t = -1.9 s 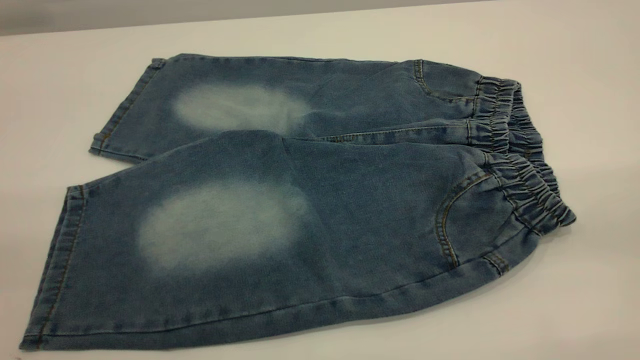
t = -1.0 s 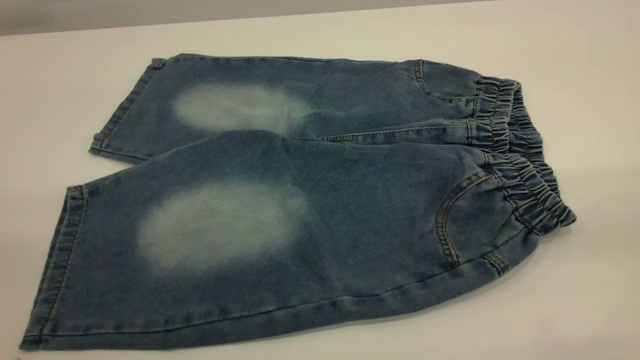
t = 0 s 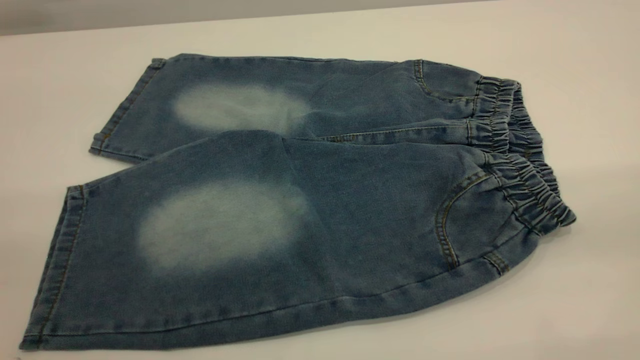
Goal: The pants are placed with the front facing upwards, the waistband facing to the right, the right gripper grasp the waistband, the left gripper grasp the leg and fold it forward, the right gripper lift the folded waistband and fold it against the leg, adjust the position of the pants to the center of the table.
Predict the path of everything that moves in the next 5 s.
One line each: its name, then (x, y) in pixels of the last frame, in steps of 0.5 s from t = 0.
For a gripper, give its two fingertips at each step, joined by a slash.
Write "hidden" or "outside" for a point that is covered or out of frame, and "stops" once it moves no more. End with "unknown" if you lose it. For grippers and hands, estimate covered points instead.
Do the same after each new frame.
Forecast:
robot's right gripper: outside outside outside outside (631, 57)/outside (589, 143)/outside (553, 187)/(596, 197) (549, 211)/(586, 219) (548, 207)/(585, 215) (537, 221)/(573, 230) (513, 210)/(545, 221)

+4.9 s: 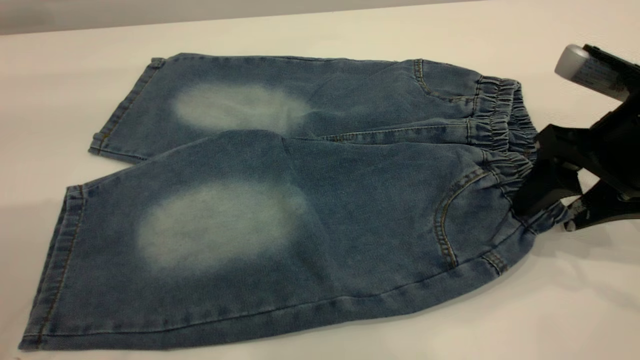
robot's left gripper: outside outside outside outside outside outside outside (8, 268)/(46, 286) (16, 299)/(52, 318) (40, 306)/(75, 324) (43, 322)/(78, 340)
robot's right gripper: (517, 213)/(549, 223) (501, 207)/(531, 218) (504, 208)/(530, 217) (516, 212)/(518, 213) (529, 183)/(531, 184) (540, 163)/(542, 163) stops

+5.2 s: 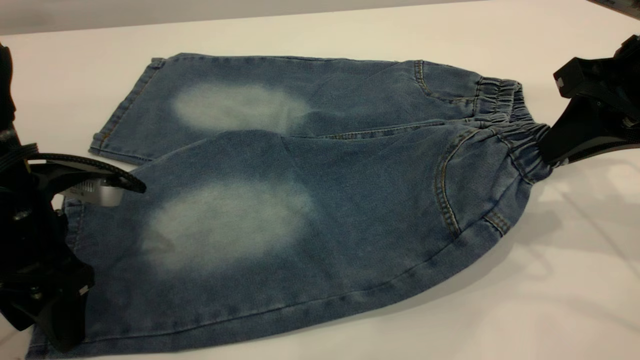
blue denim pants: (284, 194) (286, 196) (286, 196) (292, 193) (303, 184) (311, 163) (317, 144) (322, 125) (327, 107) (324, 93) (320, 83)
robot's left gripper: (45, 322)/(77, 338) (56, 326)/(70, 333) (55, 331)/(63, 335) (63, 301)/(65, 302) (118, 245)/(120, 245) (106, 188)/(108, 188) (105, 124)/(108, 124) (125, 62)/(128, 62) (121, 12)/(124, 12) outside (130, 3)/(133, 3)
robot's right gripper: (542, 160)/(544, 161) (542, 160)/(544, 161) (542, 160)/(544, 161) (542, 160)/(544, 161) (541, 159)/(543, 160) (547, 116)/(549, 117) (554, 60)/(556, 61) (548, 15)/(551, 16) (560, 12)/(562, 12) (526, 33)/(528, 34) (516, 35)/(518, 35)

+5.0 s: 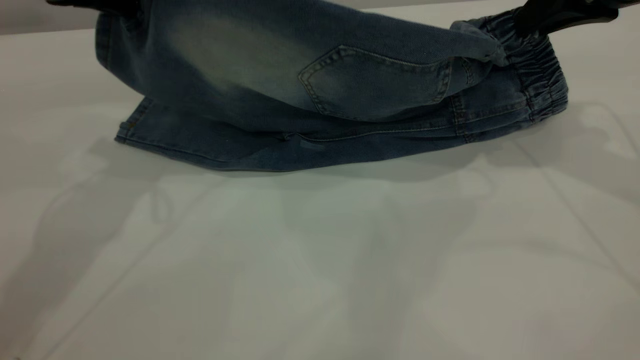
robot's left gripper: (129, 4)/(132, 4) outside outside (140, 3)/(143, 3) (141, 8)/(145, 8) (126, 2)/(157, 2) (129, 8)/(162, 6) (131, 11)/(163, 9) stops
robot's right gripper: (515, 35)/(517, 36) (527, 28)/(529, 28) (531, 23)/(535, 24) (517, 20)/(549, 25) (516, 19)/(553, 24) (511, 18)/(548, 26) outside/(545, 15) outside/(612, 1) (548, 54)/(572, 88) (529, 73)/(548, 108) (530, 69)/(549, 104)

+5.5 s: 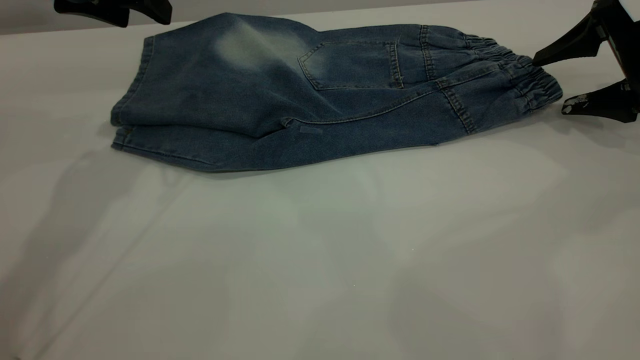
blue denim pants: (312, 91) (312, 91) (312, 91) (313, 90) (313, 89) (316, 87) (317, 88) (318, 87) (313, 85) (296, 89) (283, 91)
robot's left gripper: (132, 15)/(164, 12) (132, 15)/(164, 12) (131, 13)/(164, 11) (133, 19)/(165, 17) outside outside (293, 54)/(317, 66) (304, 76)/(326, 89) (306, 90)/(327, 104) (306, 90)/(327, 104) (299, 77)/(321, 91)
robot's right gripper: (533, 67)/(552, 101) (524, 75)/(541, 111) (505, 70)/(519, 106) (490, 81)/(502, 106) (496, 89)/(500, 95) (502, 58)/(505, 63) (502, 58)/(506, 64) (502, 58)/(505, 64) (500, 7)/(503, 13) (421, 9)/(424, 15) outside

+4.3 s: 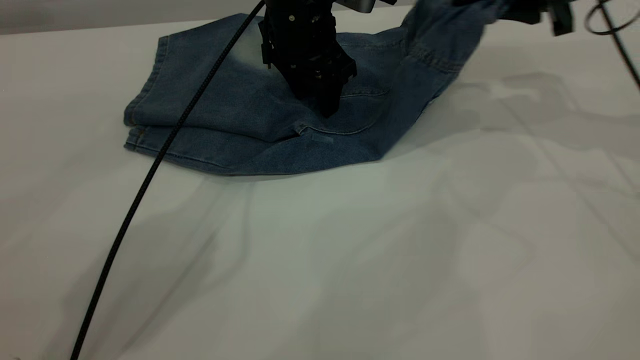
blue denim pants: (300, 88) (288, 91) (280, 93) (280, 92) (279, 92) (278, 91) (266, 89) (256, 88) stops
robot's left gripper: (306, 90)/(327, 104) (303, 90)/(324, 104) (305, 30)/(328, 44) (245, 16)/(269, 31) (217, 40)/(242, 54) (220, 82)/(243, 96) (221, 83)/(244, 97) (221, 82)/(244, 96) (212, 41)/(235, 57) outside outside
robot's right gripper: (452, 5)/(455, 12) outside/(395, 2) outside/(395, 4) outside outside outside outside outside outside outside outside

